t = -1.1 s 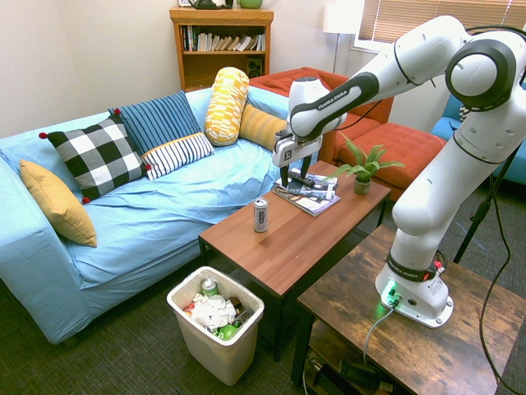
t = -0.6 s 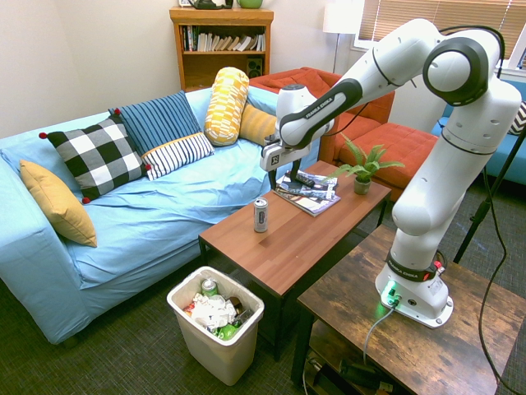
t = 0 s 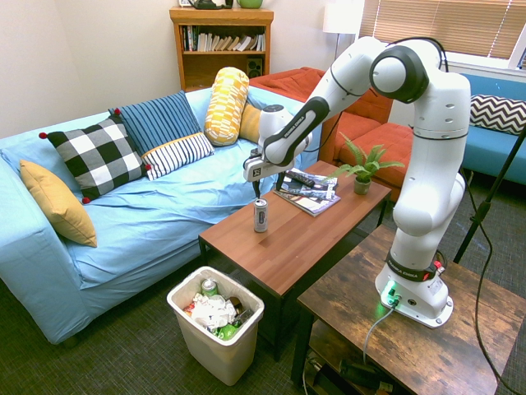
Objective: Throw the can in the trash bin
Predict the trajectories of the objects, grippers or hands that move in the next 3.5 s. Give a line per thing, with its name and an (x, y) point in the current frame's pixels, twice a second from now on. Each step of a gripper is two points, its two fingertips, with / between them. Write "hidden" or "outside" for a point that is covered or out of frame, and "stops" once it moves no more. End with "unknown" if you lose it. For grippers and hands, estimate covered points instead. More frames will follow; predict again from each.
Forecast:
silver drink can: (261, 216) (261, 216) (261, 216) (261, 216) (249, 212) (222, 234) (208, 274) (211, 287)
robot gripper: (258, 197)/(278, 190) (256, 205)/(275, 198) (254, 212)/(273, 205) (253, 217)/(270, 212) (243, 213)/(256, 208) (217, 236)/(229, 229) (203, 278)/(214, 270) (203, 288)/(217, 279)

